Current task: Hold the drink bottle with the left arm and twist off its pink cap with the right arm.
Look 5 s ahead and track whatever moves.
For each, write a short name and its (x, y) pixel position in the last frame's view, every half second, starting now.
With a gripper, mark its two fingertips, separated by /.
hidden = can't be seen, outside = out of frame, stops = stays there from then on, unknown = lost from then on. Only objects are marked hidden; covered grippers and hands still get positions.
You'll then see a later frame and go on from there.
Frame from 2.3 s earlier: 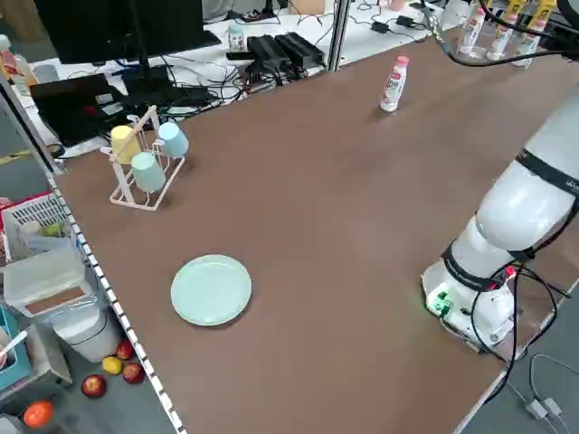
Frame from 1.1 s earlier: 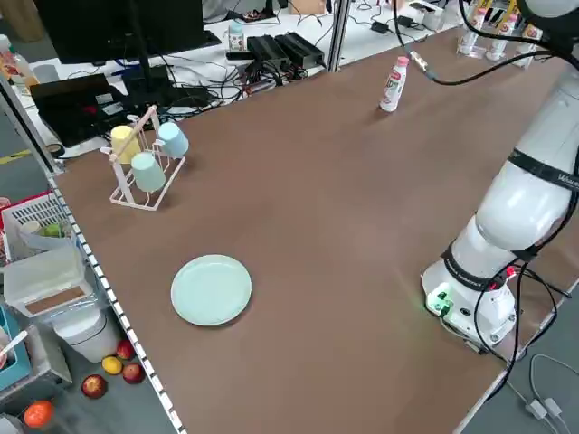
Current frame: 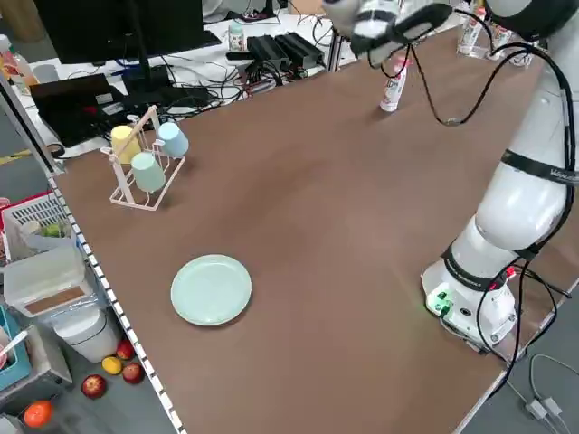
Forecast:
left gripper: (358, 25)/(387, 33) (366, 36)/(394, 45) (373, 48)/(400, 57) (380, 59)/(407, 70) (381, 63)/(408, 75) (382, 68)/(408, 79) (383, 70)/(409, 82) stops

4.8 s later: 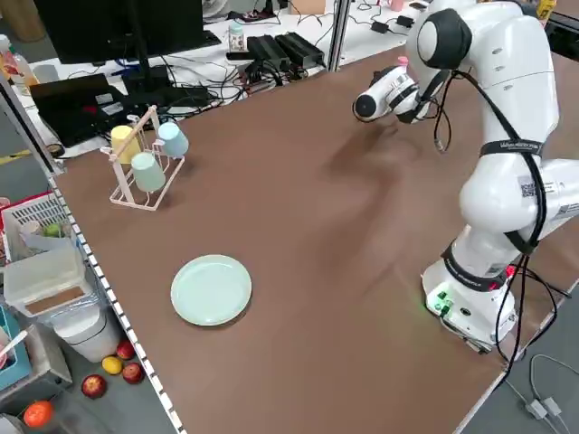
right gripper: outside outside outside outside outside outside outside (428, 20)/(446, 27) (421, 29)/(439, 36) (412, 41)/(430, 50) (405, 50)/(423, 59)

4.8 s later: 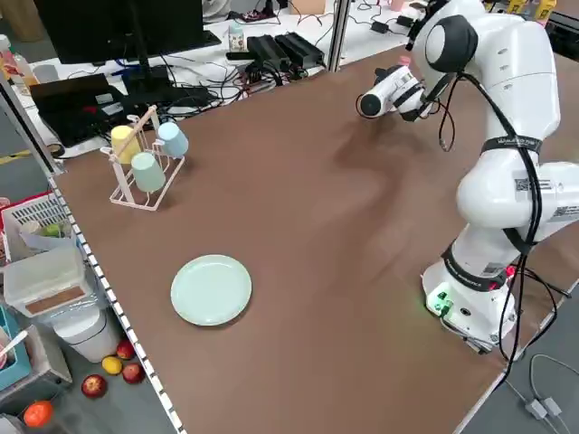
right gripper: (407, 48)/(425, 57) (401, 54)/(420, 62) (398, 57)/(415, 65) (399, 57)/(414, 64) (399, 58)/(412, 63) (400, 58)/(411, 62) stops

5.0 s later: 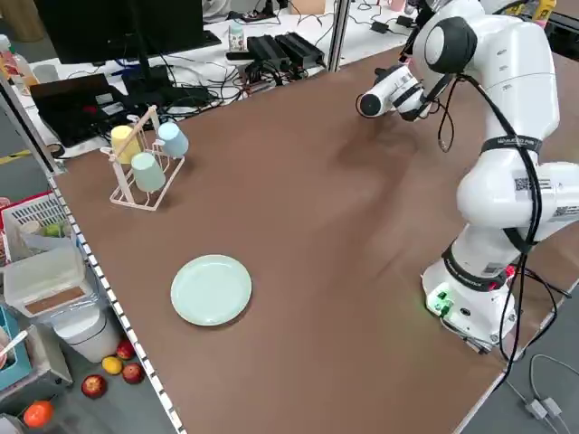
right gripper: (401, 61)/(411, 58) (401, 61)/(411, 58) (401, 60)/(411, 58) (401, 58)/(412, 58) (402, 56)/(412, 58) (411, 54)/(421, 57) (426, 53)/(436, 57) (437, 54)/(447, 58) (435, 63)/(445, 67) (433, 72)/(443, 76) (430, 73)/(443, 78)

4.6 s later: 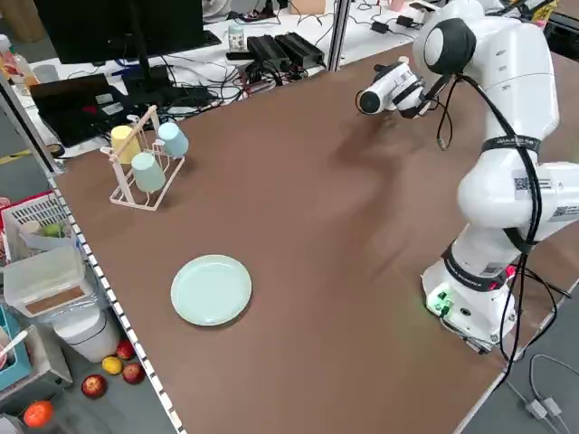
left gripper: (389, 74)/(405, 80) (383, 73)/(404, 82) (376, 72)/(402, 83) (371, 70)/(399, 82) (365, 69)/(393, 80) (360, 67)/(388, 78) (350, 66)/(376, 73) (337, 66)/(360, 64) (323, 66)/(343, 56) (317, 54)/(337, 42) (313, 39)/(334, 26)
right gripper: (432, 74)/(442, 78) (429, 73)/(443, 78) (426, 71)/(443, 78) (428, 64)/(446, 72) (432, 53)/(450, 61) (436, 42)/(454, 50) outside outside outside outside outside

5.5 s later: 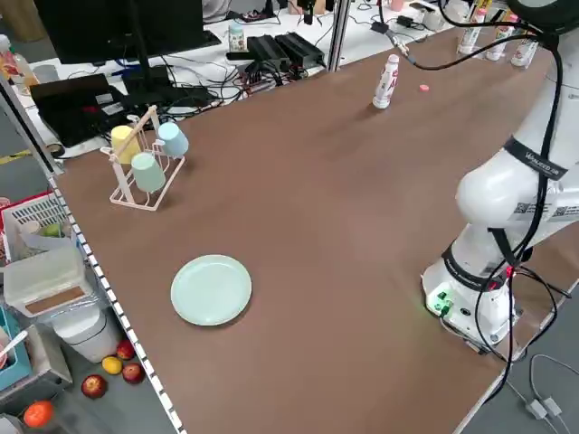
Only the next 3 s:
left gripper: (308, 24)/(330, 11) (307, 12)/(328, 5) (306, 3)/(326, 1) outside outside outside outside

